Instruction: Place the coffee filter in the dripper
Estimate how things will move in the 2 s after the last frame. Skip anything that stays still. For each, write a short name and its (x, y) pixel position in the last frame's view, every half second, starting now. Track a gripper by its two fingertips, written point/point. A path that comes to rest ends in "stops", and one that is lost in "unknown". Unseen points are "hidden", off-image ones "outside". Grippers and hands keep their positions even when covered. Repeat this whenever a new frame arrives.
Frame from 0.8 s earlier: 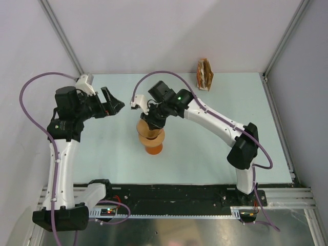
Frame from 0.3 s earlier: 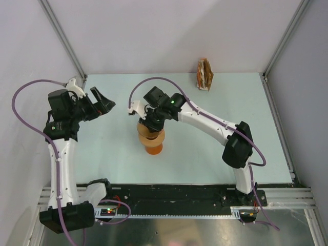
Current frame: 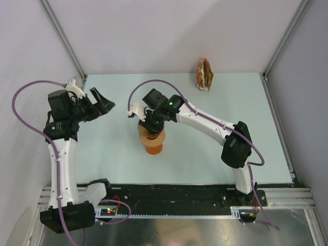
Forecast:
robot's left gripper: (99, 110)/(113, 104) (100, 112)/(114, 105) (100, 111)/(114, 104) (100, 110)/(114, 104) (100, 92)/(117, 90)
robot's right gripper: (151, 133)/(151, 131) (151, 134)/(152, 132) (149, 134)/(150, 132) (147, 128)/(148, 122) (175, 92)/(181, 82)

